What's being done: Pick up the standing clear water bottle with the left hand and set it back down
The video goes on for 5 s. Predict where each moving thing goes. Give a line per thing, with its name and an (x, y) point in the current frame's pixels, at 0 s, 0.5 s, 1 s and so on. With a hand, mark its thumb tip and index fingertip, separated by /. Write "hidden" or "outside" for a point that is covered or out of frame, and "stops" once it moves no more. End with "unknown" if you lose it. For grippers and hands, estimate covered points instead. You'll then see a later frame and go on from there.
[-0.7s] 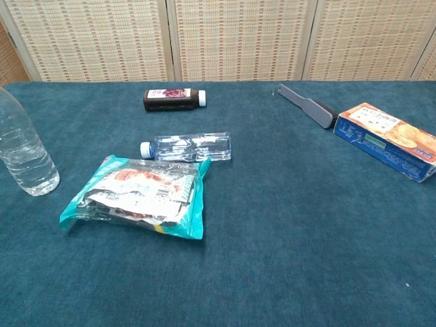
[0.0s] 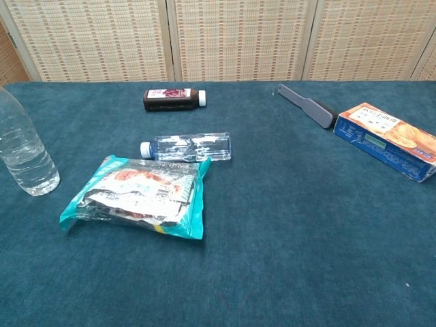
tall clear water bottle: (20, 142) (20, 142) (21, 140) (23, 137) (22, 142) (16, 129) (4, 98) (20, 87) (13, 86) (5, 96) (12, 104)
left black robot hand: outside outside outside (11, 145)/(4, 105) (17, 136)/(17, 113) (11, 116)/(19, 104) outside (4, 59)/(12, 43) outside outside outside

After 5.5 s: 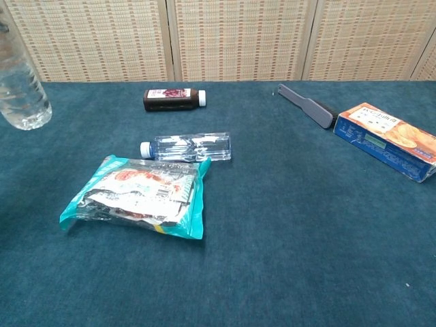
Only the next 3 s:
tall clear water bottle: (12, 70) (22, 104) (5, 101) (17, 134) (15, 141) (18, 134) (17, 138)
left black robot hand: (0, 45)/(7, 29) (18, 87)/(28, 76) (0, 83)/(7, 71) (14, 122)/(20, 111) (10, 138)/(5, 90) outside outside

